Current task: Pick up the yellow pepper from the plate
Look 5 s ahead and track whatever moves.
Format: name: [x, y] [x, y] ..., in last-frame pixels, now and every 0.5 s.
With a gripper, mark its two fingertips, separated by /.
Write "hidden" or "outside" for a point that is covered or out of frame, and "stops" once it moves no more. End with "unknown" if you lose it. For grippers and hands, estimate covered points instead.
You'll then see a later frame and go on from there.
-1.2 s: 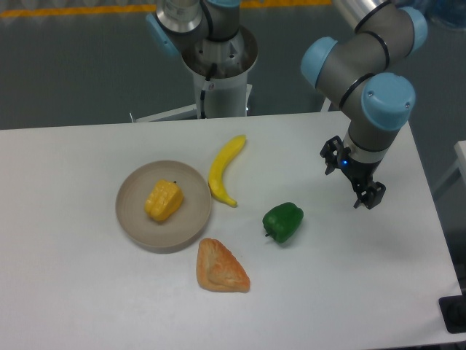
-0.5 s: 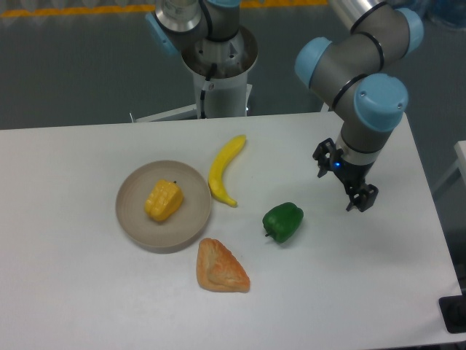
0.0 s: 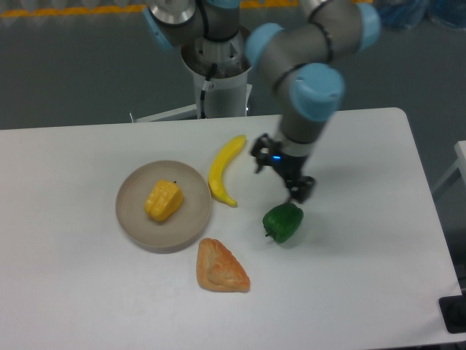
yellow bell pepper: [164, 201] [164, 201] [164, 201] [164, 201] [164, 202] [174, 205] [218, 197] [282, 179] [317, 171] [332, 178] [347, 186]
gripper: [291, 200]/[263, 172] [211, 194]/[186, 166] [187, 195]/[159, 171] [176, 203]/[146, 182] [180, 207]/[150, 188] [174, 203]/[167, 199] [223, 198]/[215, 194] [294, 176]/[286, 171] [333, 167]/[328, 163] [359, 166]/[354, 161] [356, 186]/[351, 182]

